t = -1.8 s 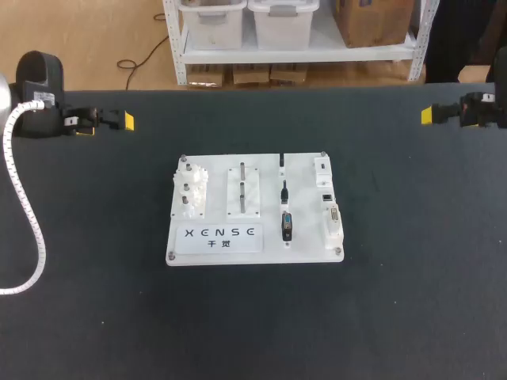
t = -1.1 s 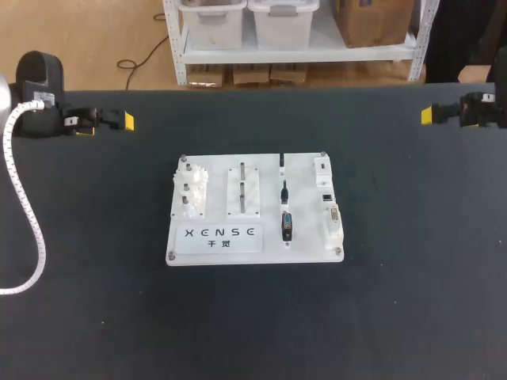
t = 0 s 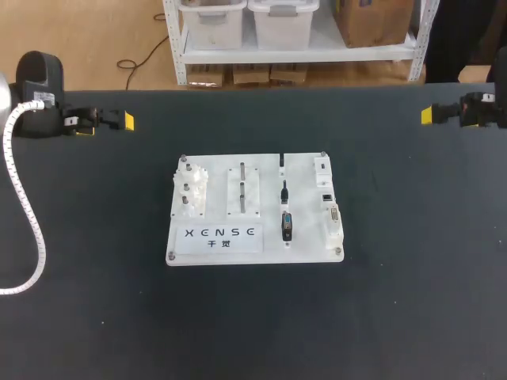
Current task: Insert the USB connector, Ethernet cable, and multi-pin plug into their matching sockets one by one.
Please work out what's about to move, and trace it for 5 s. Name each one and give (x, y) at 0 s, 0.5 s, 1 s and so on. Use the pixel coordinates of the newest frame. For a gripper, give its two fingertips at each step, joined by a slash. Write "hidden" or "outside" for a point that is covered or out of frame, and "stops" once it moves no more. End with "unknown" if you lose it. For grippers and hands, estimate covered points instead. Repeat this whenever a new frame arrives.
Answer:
robot's right gripper: (424, 119)/(460, 122) (424, 120)/(459, 122) (369, 97)/(411, 102) (303, 141)/(351, 142) (274, 152)/(320, 152) (276, 155)/(321, 155) (273, 152)/(318, 156) (274, 155)/(306, 156) (277, 160)/(296, 160) (282, 160)/(287, 160) (282, 150)/(286, 150)

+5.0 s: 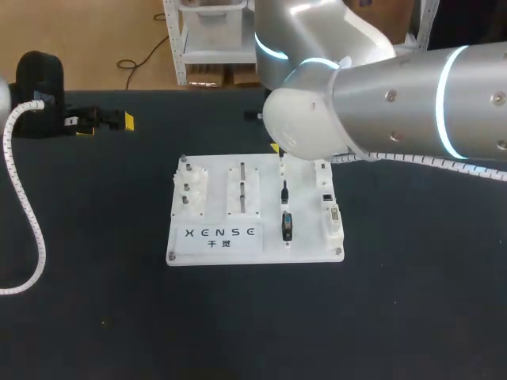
small black USB connector: (281, 152) (309, 149) (322, 152) (324, 156) stops
robot's right gripper: (282, 150)/(286, 150) (309, 145)/(314, 145) (322, 150)/(326, 150) (326, 155)/(330, 155) stops

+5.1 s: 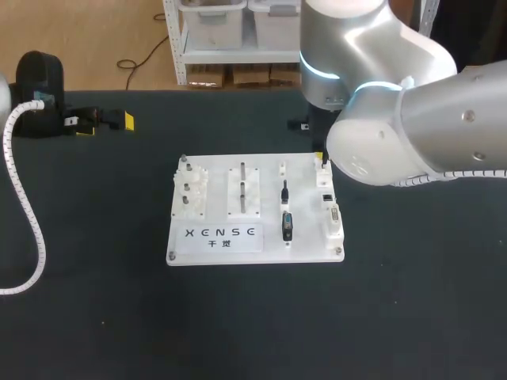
black Ethernet plug: (284, 192) (284, 192) (284, 192) (284, 192) (284, 192) (284, 192) (294, 187) (304, 182) (317, 181) (329, 186) (329, 186)
robot's right gripper: (325, 157)/(329, 157) (325, 158)/(329, 158) (326, 162)/(331, 162) (317, 155)/(333, 155) (279, 168)/(326, 169) (279, 191)/(311, 190) (285, 195)/(292, 194) (286, 183)/(293, 183) (316, 183)/(323, 183) (328, 188)/(335, 188) (328, 188)/(335, 187)

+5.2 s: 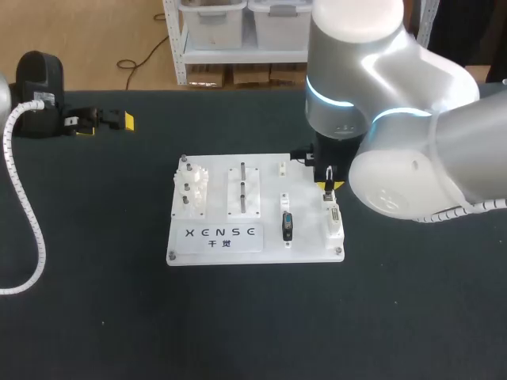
robot's right gripper: (328, 186)/(335, 186) (328, 190)/(335, 190) (329, 191)/(336, 191) (327, 192)/(334, 191) (301, 174)/(339, 173) (272, 189)/(323, 186) (263, 204)/(313, 200) (266, 204)/(315, 200) (267, 215)/(316, 212) (283, 223)/(301, 222) (285, 222)/(293, 221)

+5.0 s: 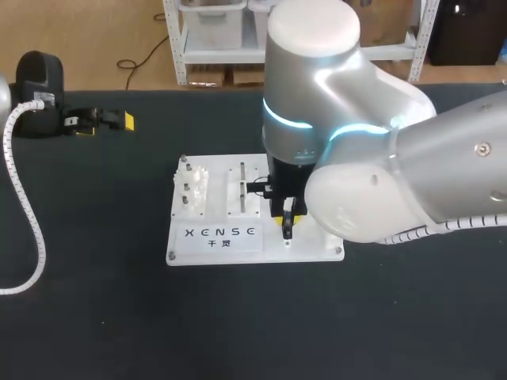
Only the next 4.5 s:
black and blue multi-pin plug: (288, 225) (305, 210) (331, 204) (338, 206) stops
robot's right gripper: (285, 222)/(293, 221) (297, 206)/(306, 205) (335, 199)/(344, 199) (335, 202)/(344, 202) (333, 203)/(342, 202) (334, 203)/(344, 202) (334, 203)/(343, 202) (333, 204)/(343, 203) (336, 207)/(345, 207) (336, 210)/(346, 210)

